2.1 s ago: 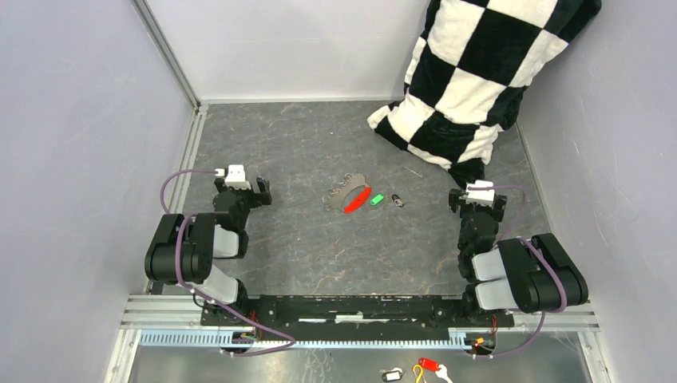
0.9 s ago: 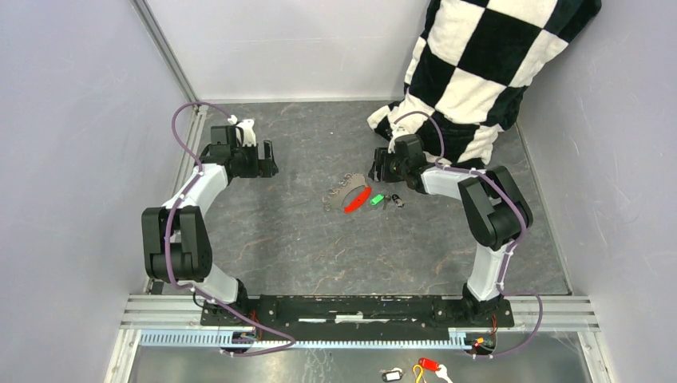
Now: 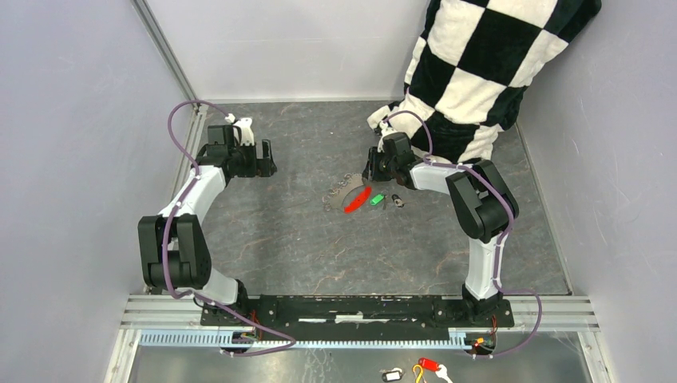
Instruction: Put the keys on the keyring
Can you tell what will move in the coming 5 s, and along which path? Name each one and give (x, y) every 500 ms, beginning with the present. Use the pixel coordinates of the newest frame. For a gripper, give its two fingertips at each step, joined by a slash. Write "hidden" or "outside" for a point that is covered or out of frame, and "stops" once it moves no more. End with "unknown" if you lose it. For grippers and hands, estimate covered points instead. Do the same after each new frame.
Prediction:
metal keyring holder with red handle: (348, 194) (346, 187) (329, 139) (322, 170) (316, 204) (303, 238) (292, 246) (306, 238) (305, 241) (303, 237) (297, 239)
robot's left gripper: (250, 169)/(275, 169) (253, 170)/(277, 170) (256, 135)/(279, 142) (271, 151)/(284, 175) (288, 195)/(292, 217) (296, 213)/(296, 232) (293, 221)/(293, 227) (286, 213)/(288, 226) (288, 218)/(288, 218) (288, 217)/(288, 220) (285, 211)/(286, 218)
robot's right gripper: (365, 174)/(371, 174) (364, 169)/(364, 169) (330, 142)/(330, 142) (326, 180)/(326, 180) (316, 208)/(316, 208) (300, 222)/(300, 222) (291, 218)/(291, 218) (296, 220)/(296, 220) (290, 218)/(290, 218) stops

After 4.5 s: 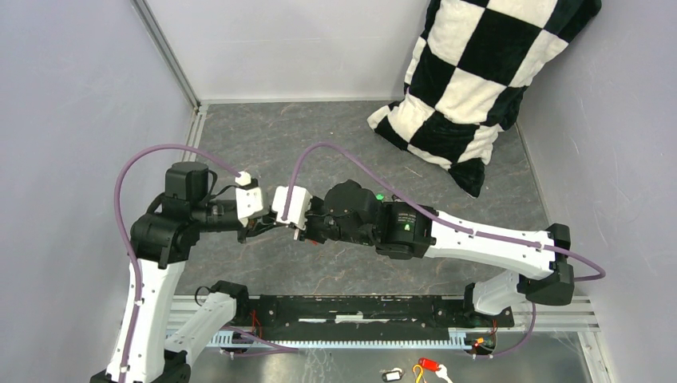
metal keyring holder with red handle: (304, 234) (296, 240) (293, 244) (297, 247) (303, 244) (299, 252) (299, 249) (300, 245) (303, 241) (307, 236) (316, 236)
robot's left gripper: (288, 218)/(288, 220) (284, 210)/(286, 218) (286, 212)/(287, 218) (288, 221)/(288, 221) (298, 227)/(298, 227) (299, 221)/(299, 221) (300, 220)/(300, 220) (300, 218)/(300, 218) (301, 220)/(301, 220) (299, 214)/(300, 229) (299, 220)/(299, 230)
robot's right gripper: (286, 218)/(286, 218) (287, 218)/(287, 218) (288, 218)/(288, 218) (289, 222)/(289, 221) (325, 218)/(329, 202) (315, 233)/(315, 219) (308, 226)/(308, 217) (303, 223)/(303, 223) (303, 223)/(304, 220) (306, 214)/(306, 214) (315, 219)/(315, 219)

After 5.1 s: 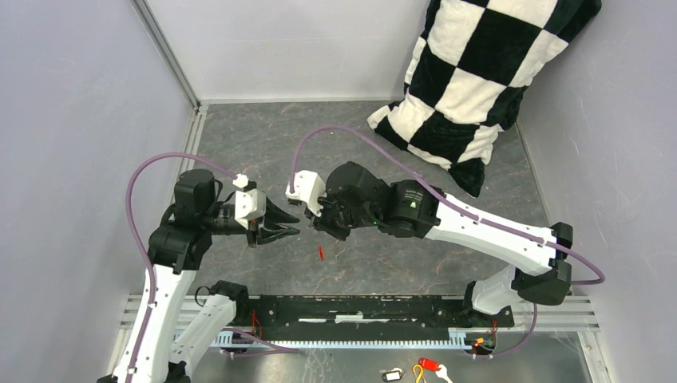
metal keyring holder with red handle: (318, 239) (311, 245) (306, 249) (306, 249) (305, 250) (308, 259) (308, 258) (303, 255) (306, 249) stops
robot's right gripper: (315, 225)/(315, 225) (313, 229)/(313, 229) (310, 227)/(310, 227) (314, 227)/(314, 227) (308, 229)/(308, 229) (307, 236)/(307, 236) (302, 233)/(302, 233) (301, 235)/(301, 231) (301, 222)/(302, 207) (302, 229)/(302, 224) (297, 232)/(297, 225)

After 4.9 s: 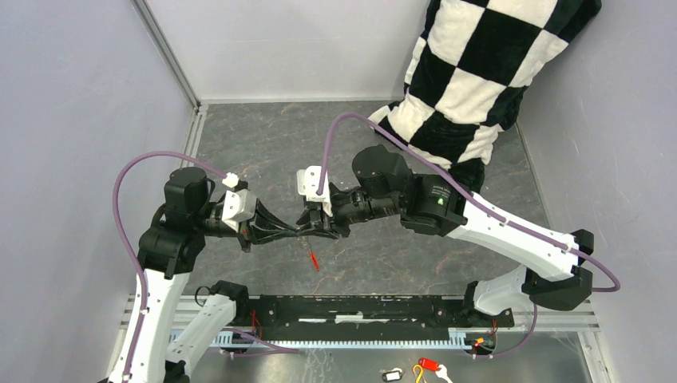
metal keyring holder with red handle: (310, 251) (308, 253) (317, 258) (317, 247) (316, 261) (313, 270) (314, 272) (319, 259) (326, 243) (315, 246) (311, 249)
robot's left gripper: (299, 232)/(299, 232) (299, 232)/(299, 232) (298, 225)/(297, 241) (300, 219)/(300, 230) (298, 241)/(298, 241) (296, 251)/(296, 251) (295, 254)/(295, 254) (300, 235)/(296, 253) (288, 214)/(292, 240) (298, 231)/(298, 241) (299, 232)/(299, 239)
robot's right gripper: (297, 231)/(297, 224) (296, 230)/(296, 230) (308, 231)/(308, 231) (302, 224)/(302, 224) (297, 236)/(297, 236) (296, 248)/(296, 248) (287, 252)/(287, 252) (294, 248)/(294, 248) (311, 226)/(311, 226) (305, 226)/(305, 226) (300, 227)/(300, 227)

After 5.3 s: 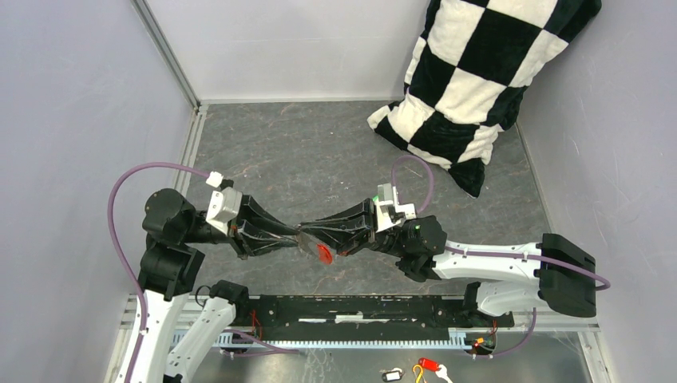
metal keyring holder with red handle: (315, 248) (323, 242) (323, 250) (325, 254) (319, 253) (316, 254) (316, 262) (314, 264) (314, 259) (315, 255) (315, 253)
robot's left gripper: (299, 230)/(299, 238) (300, 224)/(300, 233) (301, 222)/(301, 229) (300, 229)/(299, 237) (299, 235)/(298, 236) (299, 231)/(297, 252) (298, 228)/(297, 255) (299, 246)/(295, 260) (296, 256)/(296, 256) stops
robot's right gripper: (299, 227)/(299, 227) (298, 226)/(298, 226) (297, 231)/(297, 231) (299, 232)/(299, 232) (301, 231)/(301, 231) (301, 234)/(301, 234) (300, 254)/(300, 254) (303, 243)/(303, 243) (294, 240)/(294, 240) stops

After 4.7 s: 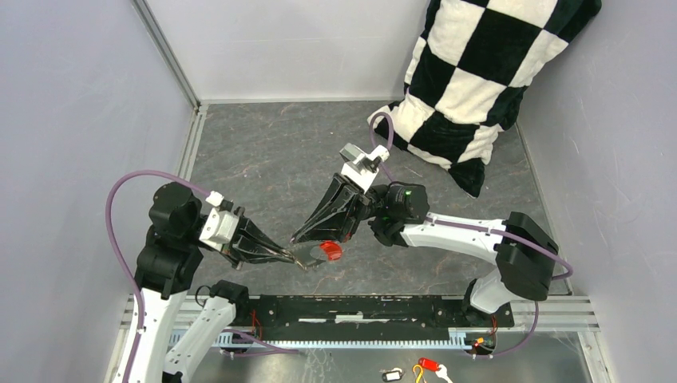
metal keyring holder with red handle: (315, 254) (314, 252) (315, 248) (313, 246) (332, 218) hidden hidden hidden hidden (283, 222) (296, 227)
robot's left gripper: (295, 257)/(295, 257) (295, 255)/(295, 255) (297, 251)/(297, 251) (298, 246)/(298, 246) (284, 189)/(299, 222) (276, 186)/(297, 216) (279, 193)/(299, 220) (274, 189)/(296, 216) (277, 195)/(280, 198) (281, 205)/(285, 210) (281, 202)/(289, 214)
robot's right gripper: (293, 236)/(293, 236) (295, 233)/(295, 233) (300, 230)/(300, 230) (309, 226)/(309, 226) (311, 208)/(311, 208) (296, 180)/(296, 180) (291, 180)/(291, 180) (279, 184)/(279, 184) (280, 190)/(280, 190) (286, 187)/(286, 187) (291, 194)/(291, 194)

